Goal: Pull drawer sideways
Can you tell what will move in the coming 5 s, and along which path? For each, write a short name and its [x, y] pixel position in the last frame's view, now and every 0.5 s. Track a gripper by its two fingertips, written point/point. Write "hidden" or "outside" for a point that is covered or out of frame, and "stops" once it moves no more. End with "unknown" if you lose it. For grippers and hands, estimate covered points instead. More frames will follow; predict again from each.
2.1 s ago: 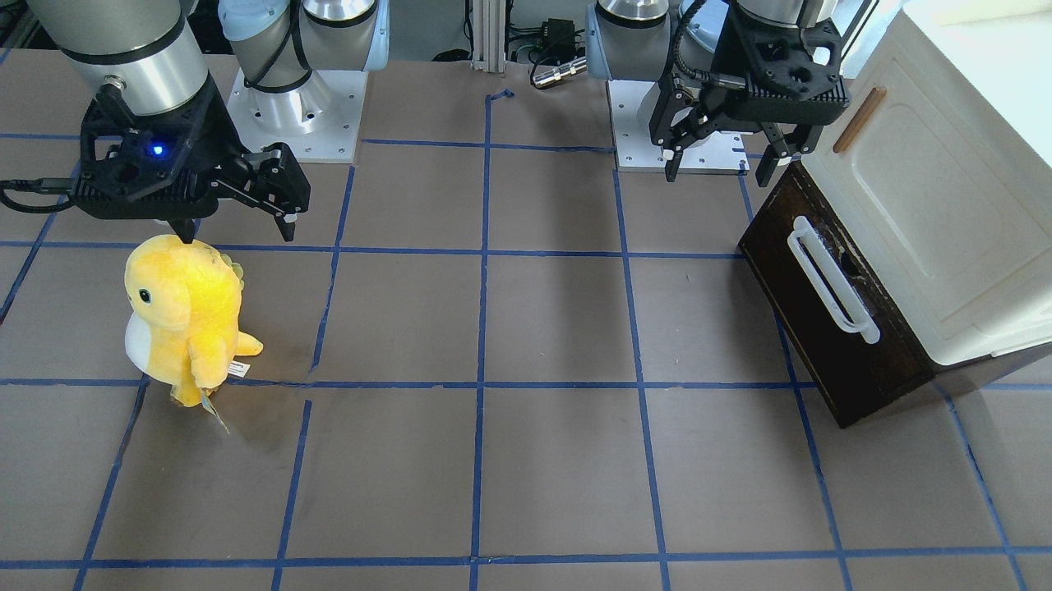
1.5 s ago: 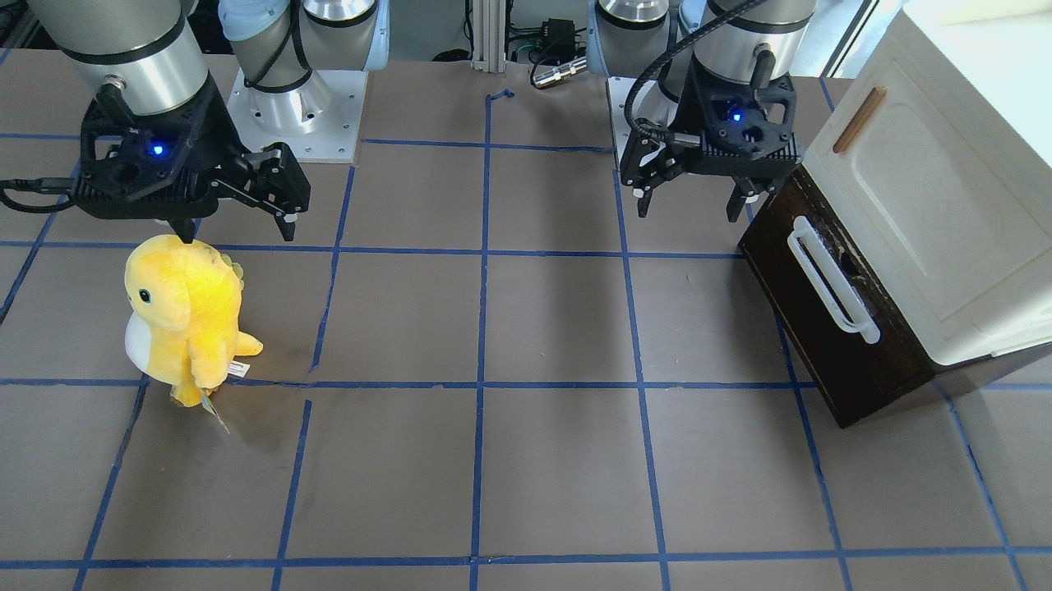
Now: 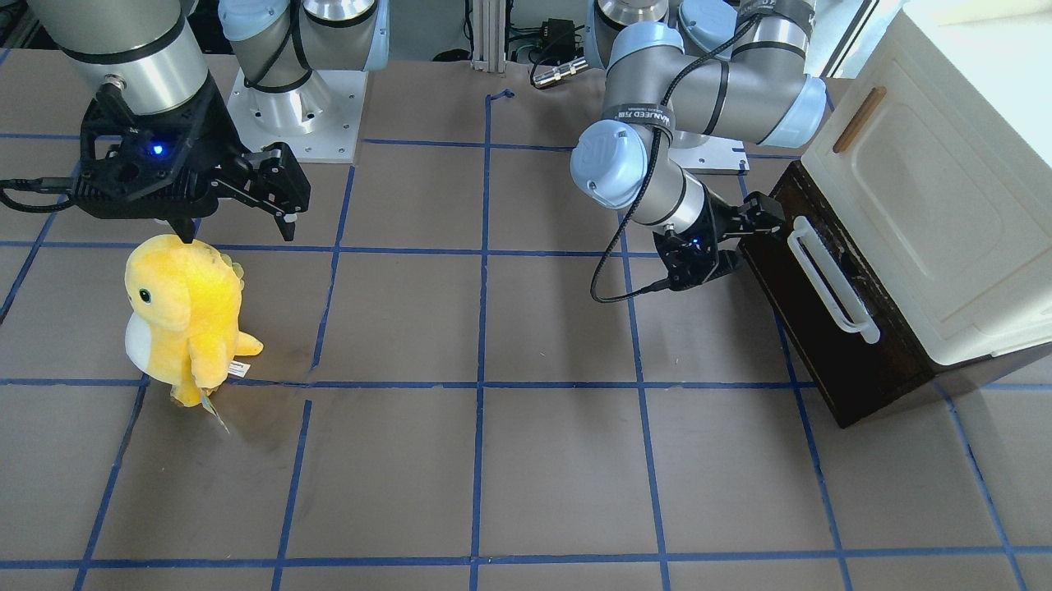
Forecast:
robot's left gripper: [772, 235]/[713, 259] [817, 248]/[760, 273] [834, 264]/[782, 286] [847, 267]/[796, 288] [845, 274]/[796, 293] [843, 278]/[803, 293] [841, 279]/[808, 292] [840, 279]/[809, 291] stops

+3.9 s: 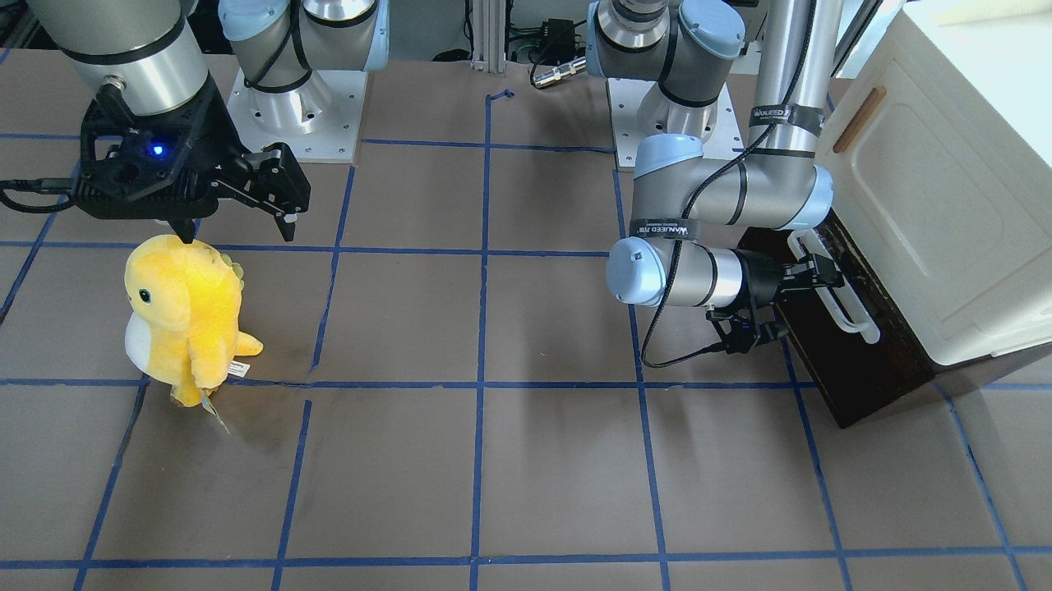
robot's left gripper: [841, 279]/[810, 291] [839, 280]/[814, 289] [837, 281]/[816, 289] [836, 281]/[818, 288] [835, 281]/[820, 288] [833, 283]/[820, 288] [833, 284]/[821, 289] [833, 285]/[820, 290] [831, 286]/[818, 291] [823, 287]/[811, 292] [814, 290]/[802, 295]

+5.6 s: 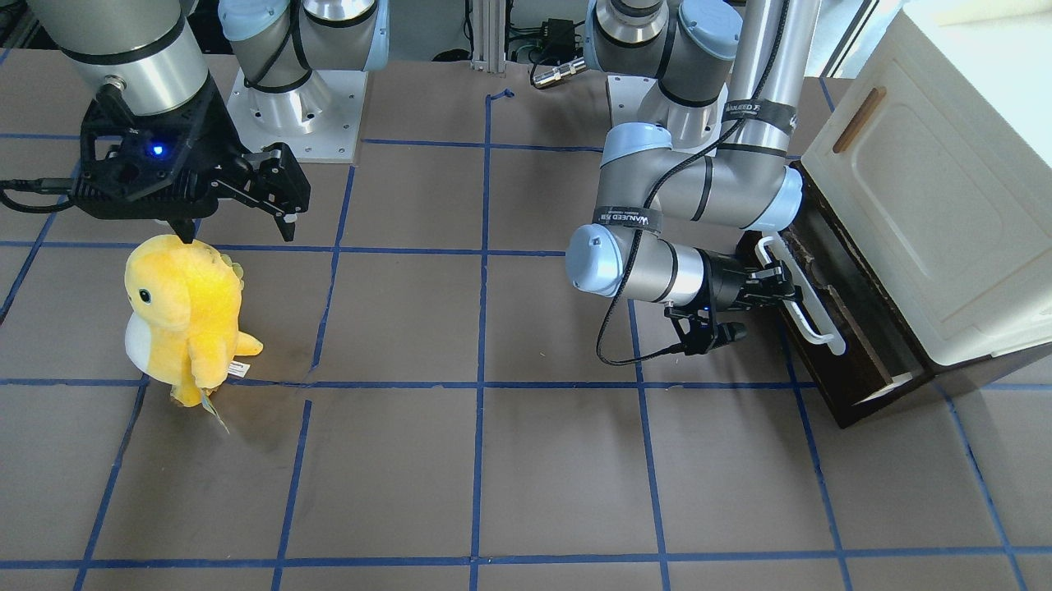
robot's left gripper: [801, 294]/[788, 299] [790, 298]/[777, 303] [778, 300]/[766, 305] [768, 303]/[756, 308] [767, 303]/[754, 308] [768, 302]/[752, 308] [771, 300]/[743, 311] [720, 304]/[688, 313] [674, 293]/[632, 298] [672, 245]/[623, 248] [718, 202]/[659, 204]

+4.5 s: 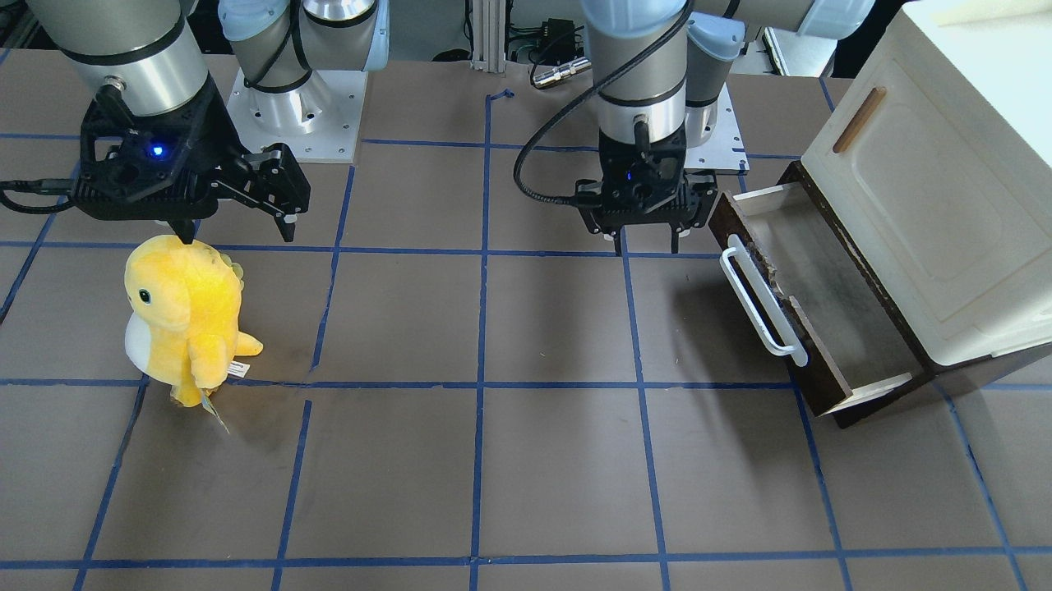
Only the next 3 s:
robot's left gripper: [671, 249]/[622, 252] [714, 203]/[656, 205] [756, 187]/[677, 188] [763, 196]/[682, 197] [775, 208]/[691, 209] [770, 218]/[687, 218] [770, 219]/[687, 219]

